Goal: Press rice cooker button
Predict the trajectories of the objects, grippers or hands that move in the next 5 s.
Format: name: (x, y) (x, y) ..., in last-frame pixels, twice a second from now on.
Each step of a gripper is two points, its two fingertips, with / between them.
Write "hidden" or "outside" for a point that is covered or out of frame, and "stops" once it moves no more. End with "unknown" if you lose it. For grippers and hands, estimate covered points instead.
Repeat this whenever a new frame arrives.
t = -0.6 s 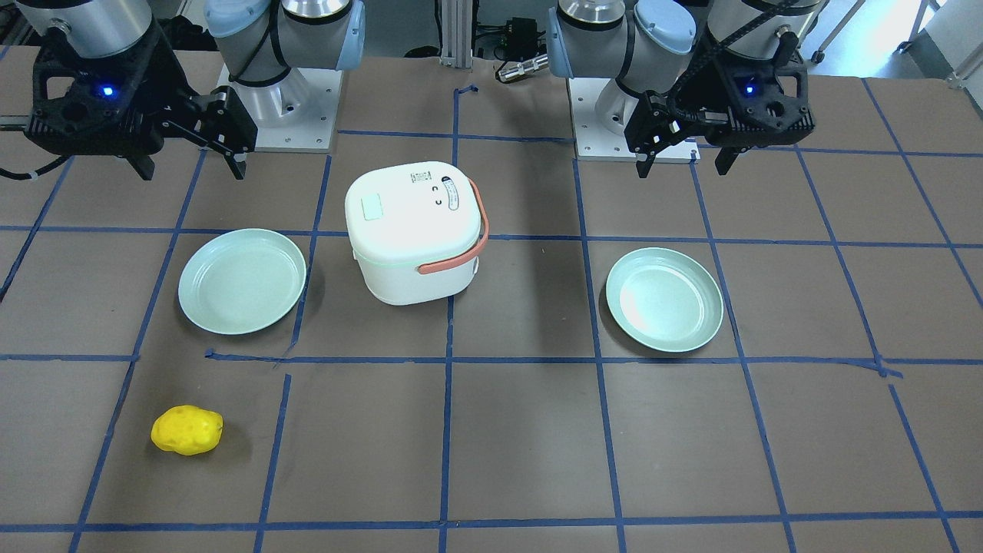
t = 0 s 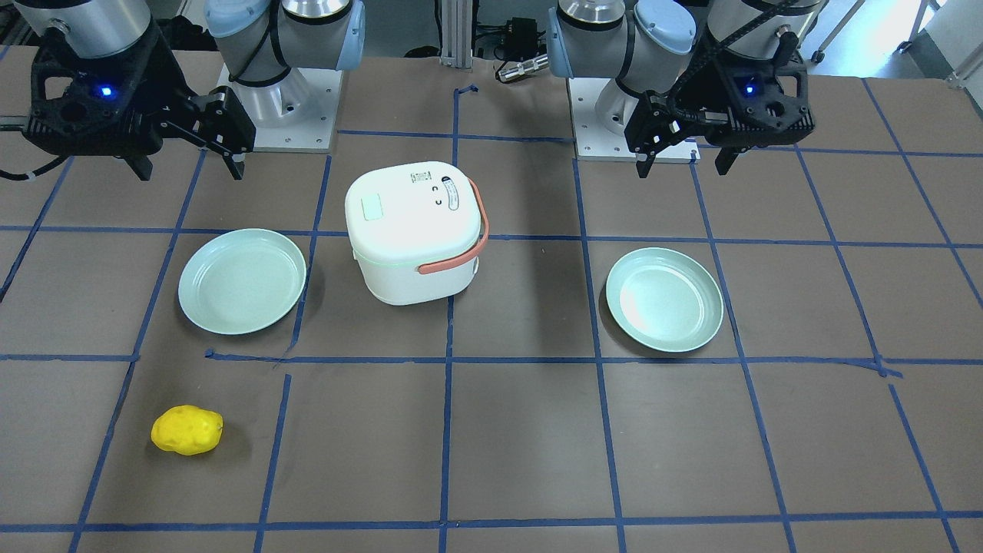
robot's right gripper: (236, 174)/(152, 173) (239, 176)/(155, 175) (237, 176)/(152, 176) (239, 175)/(155, 175) (241, 173)/(215, 174) (290, 166)/(290, 166) (339, 175)/(339, 175) (354, 193)/(354, 193) (361, 200)/(361, 200) (363, 210)/(363, 210) (364, 213)/(364, 213)

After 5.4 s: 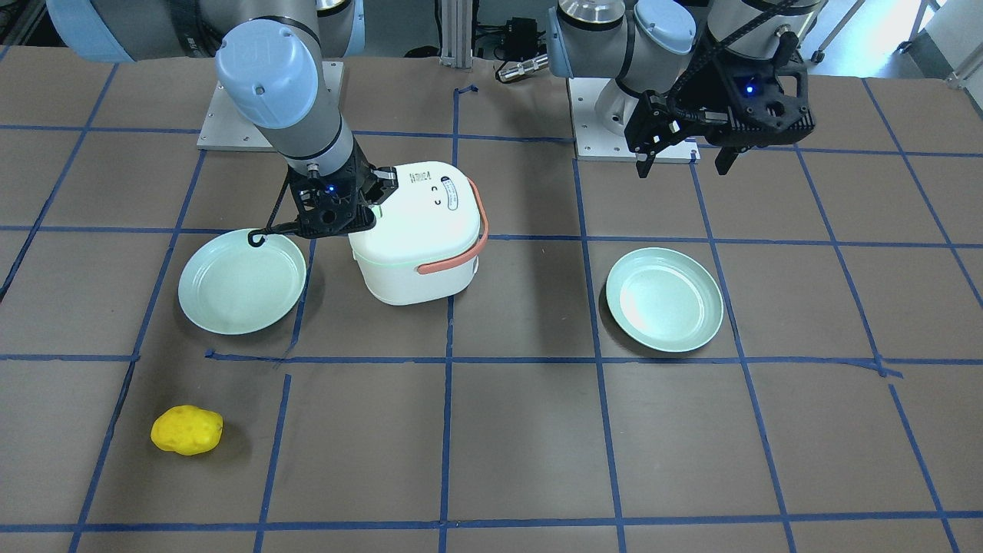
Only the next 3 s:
robot's right gripper: (365, 214)/(365, 214) (365, 207)/(365, 207) (352, 168)/(352, 168) (315, 175)/(284, 176) (249, 191)/(166, 188) (216, 199)/(132, 192) (211, 199)/(127, 190)

